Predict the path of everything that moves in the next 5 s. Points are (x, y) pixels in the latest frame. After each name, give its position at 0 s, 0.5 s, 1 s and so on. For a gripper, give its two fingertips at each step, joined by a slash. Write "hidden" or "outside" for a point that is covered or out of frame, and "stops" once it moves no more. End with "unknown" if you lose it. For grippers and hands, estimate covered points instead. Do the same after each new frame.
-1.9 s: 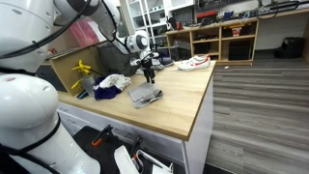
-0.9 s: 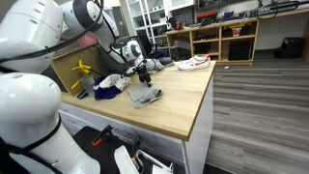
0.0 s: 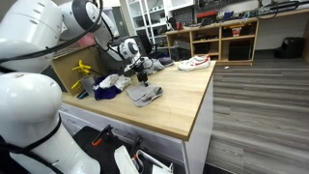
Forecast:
grey cloth: (145, 94) (143, 93) (143, 90) (143, 89) (144, 87) (144, 86) (147, 85) (147, 85) (147, 86) (148, 87) (149, 88)
gripper: (147, 86)/(144, 86) (146, 86)/(145, 86) (145, 82)/(145, 82) (144, 76)/(144, 76) (146, 76)/(145, 76) (145, 77)/(144, 77) (151, 75)/(149, 75) (148, 76)/(147, 76) (148, 76)/(146, 77) (152, 80)/(150, 80) (153, 79)/(149, 81)

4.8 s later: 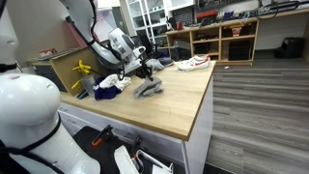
gripper: (152, 80)/(150, 81) (154, 77)/(146, 81) (151, 68)/(141, 72) (149, 73)/(141, 73) (155, 78)/(152, 78) (151, 82)/(151, 82) (155, 83)/(155, 83) (156, 89)/(156, 89) (159, 97)/(159, 97) (159, 94)/(158, 94) (151, 77)/(151, 77)

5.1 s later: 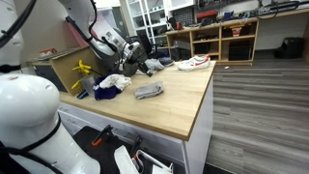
gripper: (151, 76)/(151, 76) (157, 82)/(157, 82) (162, 87)/(162, 87) (163, 89)/(163, 89) (164, 91)/(164, 91) (164, 83)/(164, 83) (157, 71)/(157, 72) (151, 64)/(148, 66) (145, 63)/(140, 65) (141, 60)/(134, 62) (139, 54)/(130, 56)

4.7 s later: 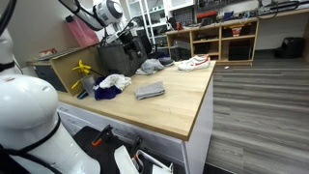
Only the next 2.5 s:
gripper: (140, 58)/(133, 60) (138, 53)/(128, 54) (135, 52)/(123, 52) (133, 48)/(121, 49) (131, 46)/(119, 46) (132, 37)/(120, 39)

